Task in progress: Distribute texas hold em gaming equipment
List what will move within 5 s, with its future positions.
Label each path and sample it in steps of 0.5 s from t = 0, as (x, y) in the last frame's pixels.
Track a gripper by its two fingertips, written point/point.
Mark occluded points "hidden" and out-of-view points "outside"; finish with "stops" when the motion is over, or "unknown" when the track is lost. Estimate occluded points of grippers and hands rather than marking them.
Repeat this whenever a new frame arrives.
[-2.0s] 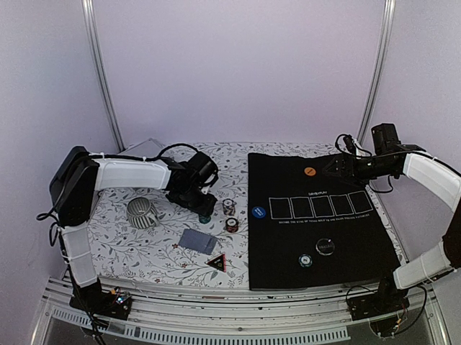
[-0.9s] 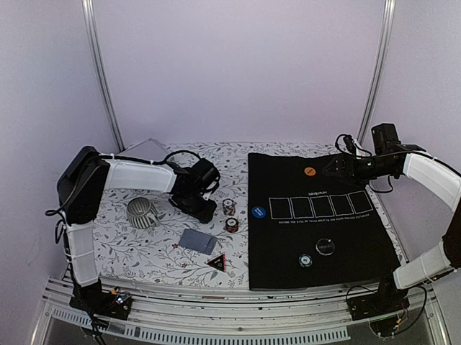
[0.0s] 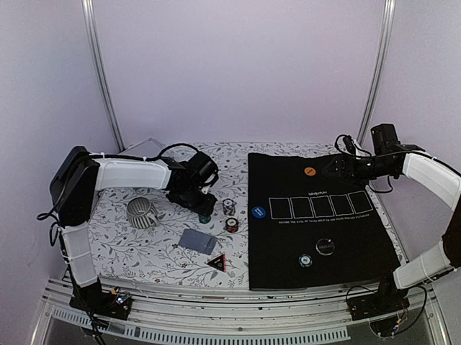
robot's left gripper: (197, 206)/(211, 212) (197, 206)/(211, 212) (196, 210)/(211, 217) (197, 210)/(211, 217) (196, 208)/(211, 215) (197, 205)/(211, 212) (196, 205)/(211, 212) (197, 209)/(209, 214) (197, 204)/(206, 209) (249, 199)/(258, 207) (260, 226)/(267, 235)

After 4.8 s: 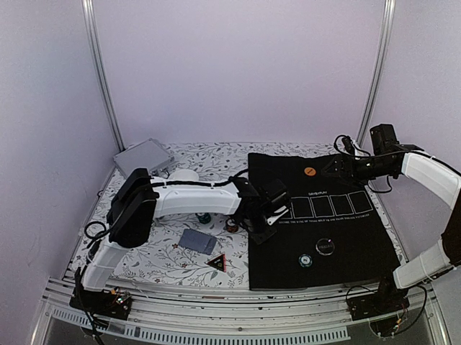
robot's left gripper: (259, 230)/(266, 239) (263, 219)/(270, 227) (261, 222)/(268, 230) (262, 222)/(266, 231) (261, 223)/(264, 232) (260, 219)/(265, 234) (267, 184)/(277, 206) (184, 178)/(208, 191) (187, 204)/(209, 217) (195, 213)/(213, 223) (200, 214)/(210, 221)
robot's right gripper: (322, 173)/(338, 181) (322, 173)/(338, 181) (322, 173)/(338, 181) (322, 171)/(338, 179) (328, 158)/(341, 165) (328, 159)/(342, 166) (326, 163)/(341, 170) stops

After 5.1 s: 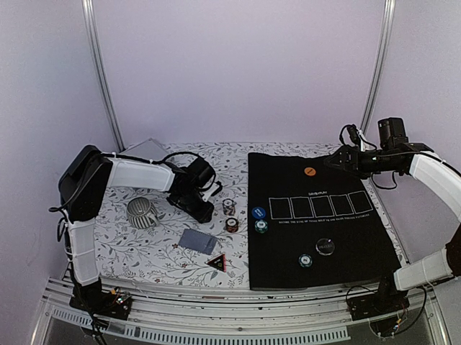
green poker chip stack: hidden hidden hidden hidden hidden hidden hidden hidden hidden (288, 167) (308, 170)
robot's left gripper: (201, 214)/(209, 220) (200, 214)/(208, 219) (196, 206)/(204, 212) (238, 199)/(244, 209) (241, 205)/(246, 216) (240, 207)/(245, 218) (238, 208)/(242, 219) (237, 208)/(242, 219) (233, 189)/(249, 218) (198, 147)/(222, 166) (191, 157)/(213, 171)
robot's right gripper: (325, 162)/(340, 169) (325, 162)/(340, 169) (325, 162)/(340, 169) (289, 174)/(299, 180) (256, 201)/(259, 209) (241, 209)/(243, 218) (238, 211)/(239, 218) (238, 212)/(239, 215) (244, 206)/(244, 209) (291, 166)/(292, 170) (323, 170)/(325, 174)

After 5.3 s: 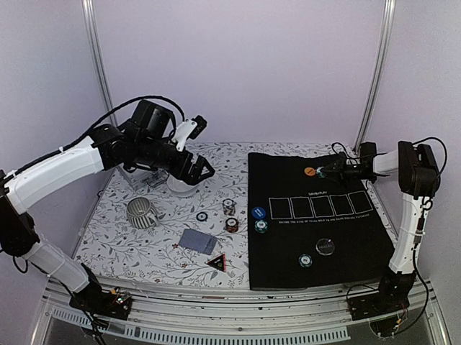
green poker chip stack: (321, 172) (307, 162) (280, 168) (253, 174) (242, 175) (244, 174) (245, 176) (247, 179) (247, 180) (267, 166) (293, 167)
robot's left gripper: (192, 159)/(213, 173) (206, 161)/(224, 175) (226, 159)/(242, 191) (236, 170)/(248, 195) (240, 167)/(250, 185) (243, 169)/(251, 181) (245, 170)/(252, 182) (246, 175)/(252, 188) (247, 176)/(253, 188) (238, 166)/(256, 195) (214, 167)/(234, 193)
robot's right gripper: (321, 171)/(323, 175) (307, 161)/(309, 165) (259, 169)/(259, 173) (243, 178)/(244, 181) (244, 177)/(244, 180) (245, 175)/(245, 179) (245, 174)/(246, 181) (247, 173)/(250, 183) (249, 181)/(250, 184) (263, 170)/(264, 174) (296, 165)/(298, 169)

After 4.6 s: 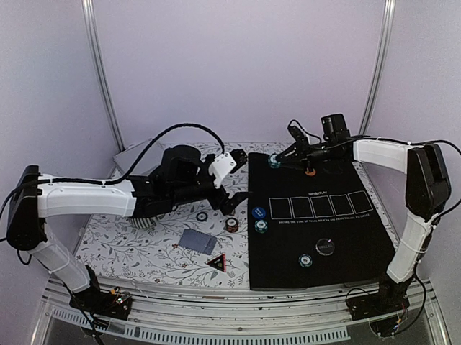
green poker chip stack: (274, 161) (295, 170) (295, 176) (295, 178) (295, 178) (286, 179) stops
robot's left gripper: (231, 165)/(250, 193) (210, 167)/(232, 192) (208, 167)/(230, 192) (207, 168)/(228, 192) (206, 167)/(227, 191) (205, 166)/(226, 191) (196, 170)/(219, 191) (213, 174)/(236, 189) (221, 200)/(237, 212) (224, 198)/(238, 207) (228, 200)/(235, 205)
robot's right gripper: (278, 160)/(279, 164) (294, 170)/(296, 173) (296, 174)/(299, 178) (297, 177)/(299, 180) (297, 176)/(301, 182) (303, 170)/(310, 178) (311, 146)/(324, 153) (297, 152)/(318, 153) (299, 162)/(321, 162) stops

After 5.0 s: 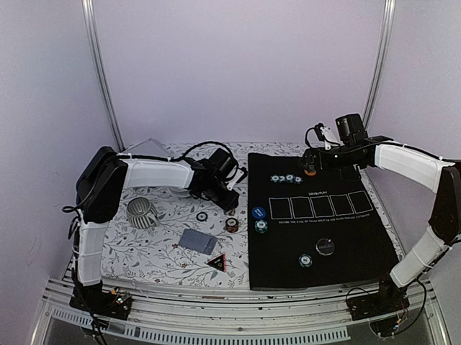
robot's left gripper: (228, 200)/(235, 205) (232, 189)/(240, 195) (292, 249)/(298, 259) (294, 265)/(299, 275) (292, 264)/(299, 277) (296, 255)/(304, 274) (252, 165)/(274, 184) (220, 188)/(241, 202) (223, 198)/(239, 208) (226, 205)/(234, 210) (227, 198)/(235, 203)
robot's right gripper: (300, 164)/(321, 163) (301, 163)/(323, 162) (308, 161)/(330, 161) (311, 163)/(334, 162) stops

